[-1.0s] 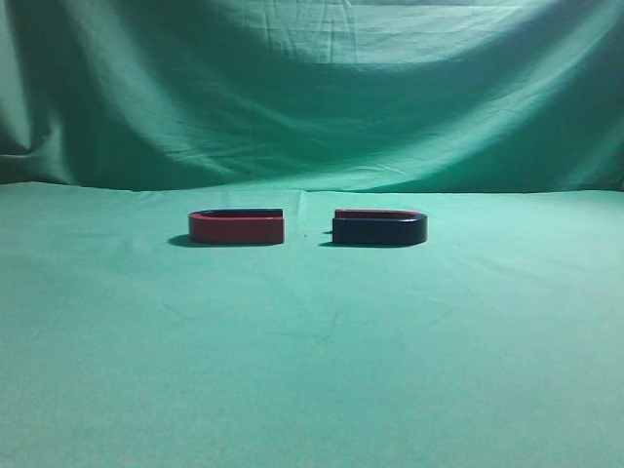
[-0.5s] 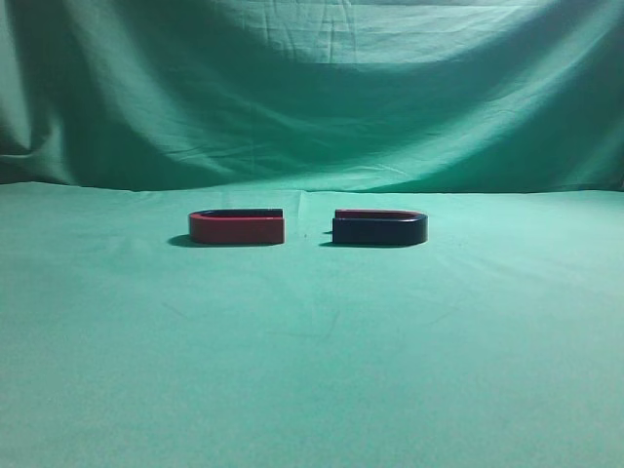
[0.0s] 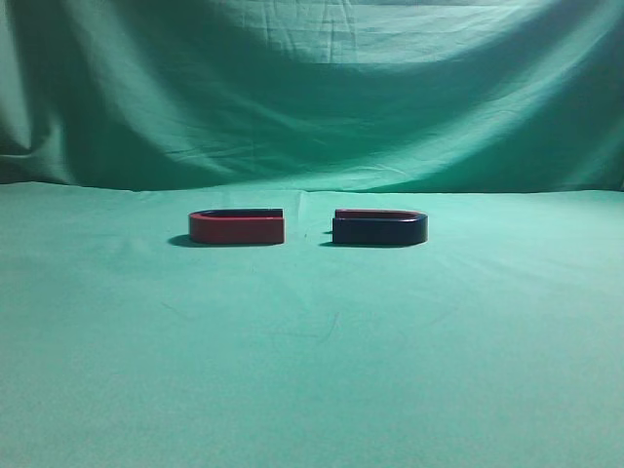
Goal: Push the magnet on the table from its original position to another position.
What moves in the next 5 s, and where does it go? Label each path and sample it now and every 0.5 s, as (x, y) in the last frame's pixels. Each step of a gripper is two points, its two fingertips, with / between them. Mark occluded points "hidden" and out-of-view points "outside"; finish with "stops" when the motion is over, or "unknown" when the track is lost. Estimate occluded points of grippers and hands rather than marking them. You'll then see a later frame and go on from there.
dark blue and red horseshoe magnet: (379, 227) (379, 227) (379, 227) (379, 227) (379, 227) (379, 227) (365, 227) (347, 226) (331, 227) stops
robot's right gripper: outside outside outside outside (547, 120)/(547, 120) (467, 206)/(467, 206) (439, 234)/(439, 234) (388, 220)/(388, 220) (375, 132)/(375, 132) outside outside

